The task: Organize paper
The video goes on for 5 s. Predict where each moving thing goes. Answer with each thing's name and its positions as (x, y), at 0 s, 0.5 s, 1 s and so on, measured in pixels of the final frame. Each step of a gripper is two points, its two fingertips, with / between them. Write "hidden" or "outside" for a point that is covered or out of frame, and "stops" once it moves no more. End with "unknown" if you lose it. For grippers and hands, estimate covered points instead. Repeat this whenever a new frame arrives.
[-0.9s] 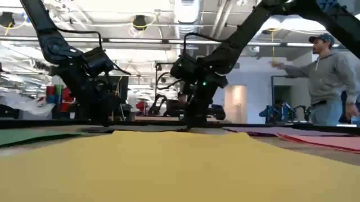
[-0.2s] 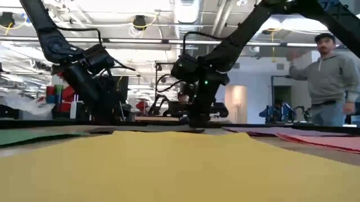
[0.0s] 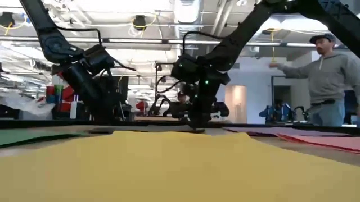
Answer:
robot's left gripper: (112, 125)/(112, 125) (118, 118)/(118, 118) (111, 70)/(111, 70) (83, 38)/(83, 38) (76, 35)/(76, 35) (75, 40)/(75, 40) (76, 33)/(76, 33) (95, 47)/(95, 47) (98, 52)/(98, 52) stops
robot's right gripper: (193, 131)/(193, 131) (174, 108)/(174, 108) (160, 105)/(160, 105) (223, 69)/(223, 69) (278, 37)/(278, 37) (303, 6)/(303, 6) outside (297, 17)/(297, 17) (281, 52)/(281, 52) stops

